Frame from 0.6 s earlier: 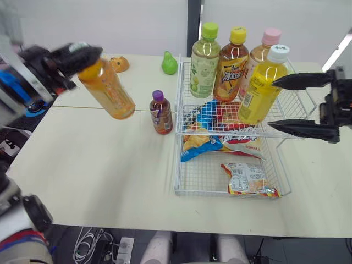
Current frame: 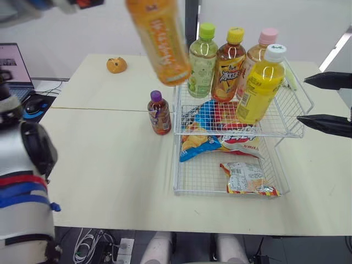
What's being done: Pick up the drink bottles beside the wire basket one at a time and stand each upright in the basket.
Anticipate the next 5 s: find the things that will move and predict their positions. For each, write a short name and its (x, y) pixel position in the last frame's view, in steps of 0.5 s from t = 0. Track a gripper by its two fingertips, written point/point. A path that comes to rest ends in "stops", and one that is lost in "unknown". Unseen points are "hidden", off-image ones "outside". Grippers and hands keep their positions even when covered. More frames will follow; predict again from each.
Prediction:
orange drink bottle with white cap: (161, 33) (198, 63) (220, 83) (219, 85) (219, 85) (219, 85) (222, 86) stops
left gripper: outside outside (243, 57)/(234, 43) (242, 53)/(232, 35) (210, 43)/(195, 22) (134, 43)/(112, 25) (140, 68)/(116, 57) (164, 93)/(139, 89) (171, 91)/(148, 89) (166, 92)/(152, 90) (161, 92)/(146, 90)
right gripper: (304, 81)/(296, 118) (306, 82)/(297, 119) (308, 82)/(298, 120) (311, 81)/(300, 119) (302, 82)/(293, 122) (281, 85)/(278, 128) (266, 89)/(264, 133) (255, 92)/(254, 135) (255, 92)/(254, 134) (255, 91)/(254, 132) (261, 88)/(257, 129)

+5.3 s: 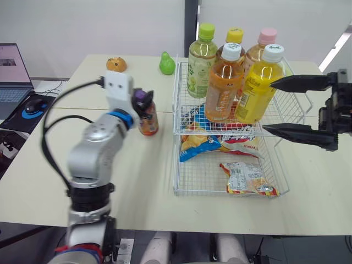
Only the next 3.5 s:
dark tea bottle with purple cap: (146, 113) (161, 92) (176, 71) (188, 59) (191, 79) stops
left gripper: (152, 91)/(136, 89) (173, 62)/(160, 58) (194, 33)/(183, 27) (211, 17)/(202, 9) (216, 52)/(206, 40) (215, 47)/(202, 29) (152, 17)/(134, 0) (127, 78)/(103, 64)
right gripper: (269, 85)/(262, 127) (279, 84)/(271, 126) (288, 84)/(279, 125) (295, 83)/(286, 124) (298, 80)/(287, 120) (304, 76)/(291, 117) (315, 71)/(300, 109) (341, 65)/(323, 101)

